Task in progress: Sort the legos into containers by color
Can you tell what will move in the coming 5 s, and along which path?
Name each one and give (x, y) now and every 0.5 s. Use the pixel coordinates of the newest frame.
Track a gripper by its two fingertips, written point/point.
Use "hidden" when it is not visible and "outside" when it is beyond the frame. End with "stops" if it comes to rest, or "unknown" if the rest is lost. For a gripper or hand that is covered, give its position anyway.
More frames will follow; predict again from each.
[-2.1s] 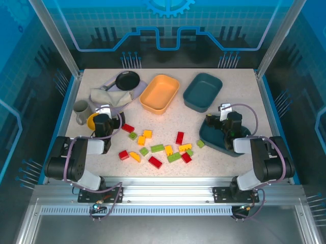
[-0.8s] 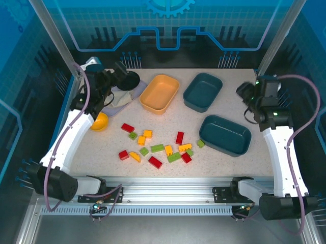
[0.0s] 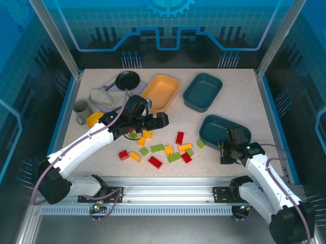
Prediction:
orange container: (159, 94) (159, 94) (159, 94) (159, 94) (159, 94) (159, 94) (159, 94) (157, 97) (149, 109) stops
teal container: (203, 93) (203, 93) (203, 93) (203, 93) (203, 93) (203, 93) (200, 94) (189, 99) (184, 104) stops
teal container: (225, 136) (223, 132) (221, 126) (225, 116) (229, 110) (228, 110) (226, 110) (219, 109) (216, 110) stops
small green lego: (201, 144) (199, 146) (196, 148) stops
robot's left gripper: (150, 126)/(166, 122) (149, 128)/(165, 124) (148, 128)/(164, 124) (149, 126)/(165, 122) (149, 118)/(164, 113) (144, 107)/(155, 101) (151, 104)/(160, 99) (158, 109)/(164, 105) (161, 118)/(167, 114) (137, 109)/(146, 105) (124, 115)/(136, 108)
robot's right gripper: (220, 147)/(221, 157) (219, 144)/(219, 151) (229, 137)/(229, 138) (240, 121)/(240, 122) (239, 105)/(249, 109) (214, 96)/(225, 100) (212, 99)/(218, 102) (200, 106)/(203, 106) (197, 110)/(207, 110) (195, 123)/(207, 123) (191, 131)/(203, 133)

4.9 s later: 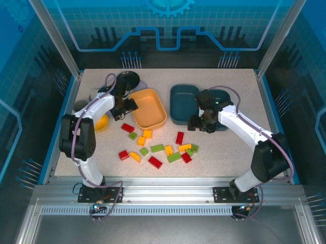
orange container: (148, 109) (151, 107) (155, 106) stops
small green lego: (195, 148) (195, 148) (195, 148) (195, 148) (194, 149) (199, 142) (213, 125) hidden hidden hidden (218, 118)
long red lego: (128, 128) (128, 128) (128, 128) (128, 128) hidden hidden (128, 128) (128, 128) (128, 128) (128, 128) (141, 102)
robot's left gripper: (122, 117)/(134, 110) (135, 103)/(145, 96) (138, 100)/(149, 94) (138, 111)/(152, 105) (135, 127)/(149, 120) (144, 130)/(157, 125) (154, 122)/(166, 117) (126, 131)/(138, 121) (122, 132)/(131, 121) (125, 131)/(129, 126) (133, 102)/(138, 98)
robot's right gripper: (191, 129)/(203, 130) (194, 138)/(205, 140) (196, 143)/(206, 149) (194, 143)/(203, 151) (189, 146)/(197, 152) (196, 148)/(199, 150) (222, 114)/(225, 117) (214, 114)/(222, 119) (178, 111)/(189, 110) (175, 131)/(186, 129) (179, 131)/(190, 131)

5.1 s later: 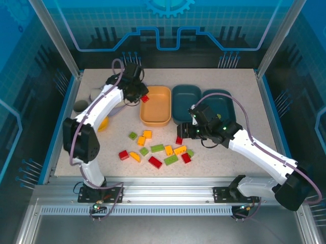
long red lego: (143, 97) (153, 107) (155, 109) stops
long yellow lego: (180, 150) (180, 150) (180, 150) (180, 150) (180, 150) (181, 149) (185, 138) (187, 115) stops
robot's left gripper: (139, 97)/(144, 93) (149, 108)/(158, 103) (146, 105)/(158, 98) (137, 120)/(150, 112) (137, 121)/(150, 113) (137, 128)/(149, 119) (139, 134)/(151, 126) (136, 137)/(147, 128) (119, 148)/(131, 138) (118, 158)/(130, 148) (120, 160)/(129, 153)
robot's right gripper: (180, 131)/(191, 130) (183, 140)/(194, 140) (176, 152)/(192, 146) (174, 155)/(189, 148) (174, 153)/(186, 148) (176, 152)/(186, 149) (181, 142)/(192, 139) (182, 114)/(192, 114) (172, 109)/(187, 107) (156, 147)/(169, 140) (152, 148)/(165, 141)

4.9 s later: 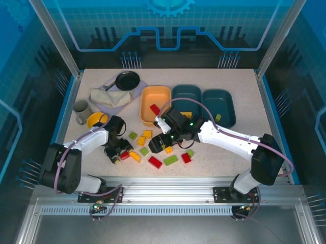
small red lego: (124, 155) (122, 147) (144, 112) (153, 115) (153, 116) (153, 116) (153, 116) (153, 116) hidden hidden (153, 116)
small green lego: (190, 153) (190, 153) (190, 153) (190, 153) (190, 153) (190, 153) (190, 153) (198, 135) (216, 103) (218, 107) (218, 105)
robot's left gripper: (119, 160)/(129, 152) (119, 150)/(126, 146) (144, 112)/(151, 109) (148, 118)/(155, 117) (149, 111)/(162, 108) (143, 130)/(157, 125) (139, 141)/(152, 136) (144, 134)/(156, 129) (159, 120)/(172, 114) (142, 128)/(156, 122) (137, 132)/(151, 129)
robot's right gripper: (152, 148)/(165, 141) (154, 143)/(167, 137) (172, 118)/(187, 119) (177, 120)/(193, 122) (185, 133)/(199, 136) (190, 150)/(201, 160) (187, 151)/(193, 158) (198, 128)/(202, 132) (214, 103)/(218, 105) (210, 97)/(221, 103) (177, 135)/(191, 133)

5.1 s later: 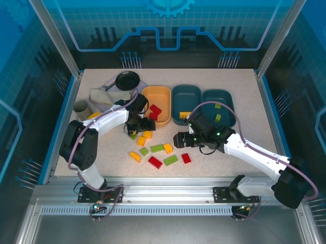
small yellow lego: (147, 134) hidden hidden hidden (184, 104) (186, 106) (188, 108) stops
robot's left gripper: (137, 133)/(152, 130) (142, 134)/(153, 134) (142, 133)/(149, 133) (159, 102)/(167, 101) (179, 103)/(185, 101) (182, 105)/(193, 102) (169, 91)/(182, 86) (134, 138)/(146, 131) (121, 149)/(134, 141) stops
robot's right gripper: (177, 140)/(190, 139) (178, 139)/(192, 138) (179, 136)/(193, 135) (193, 112)/(206, 117) (199, 111)/(212, 117) (202, 121)/(215, 127) (195, 137)/(209, 138) (180, 139)/(194, 140) (166, 149)/(179, 145) (165, 162)/(179, 154) (165, 166)/(179, 158)

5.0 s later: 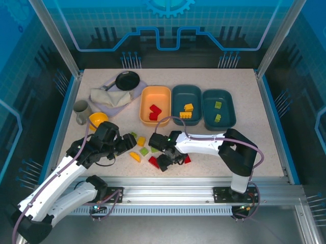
long green lego: (171, 160) (171, 161) hidden hidden hidden hidden hidden hidden (216, 112) (216, 112) hidden
long red lego: (155, 162) (154, 161) (153, 161) (153, 161) (153, 161) (153, 161) (153, 161) (153, 161) (153, 157) (152, 134) (154, 102)
robot's left gripper: (120, 150)/(133, 142) (121, 149)/(134, 142) (124, 148)/(137, 140) (146, 136)/(159, 132) (149, 133)/(162, 129) (138, 138)/(151, 131) (143, 154)/(157, 147) (151, 164)/(160, 156) (151, 166)/(156, 162) (149, 131)/(154, 127) (156, 103)/(161, 100)
robot's right gripper: (165, 166)/(179, 158) (165, 165)/(178, 158) (169, 161)/(179, 156) (206, 121)/(218, 122) (212, 109)/(222, 111) (208, 103)/(222, 105) (188, 140)/(202, 138) (187, 151)/(199, 149) (186, 152)/(199, 150) (186, 135)/(198, 136) (180, 114)/(193, 117)

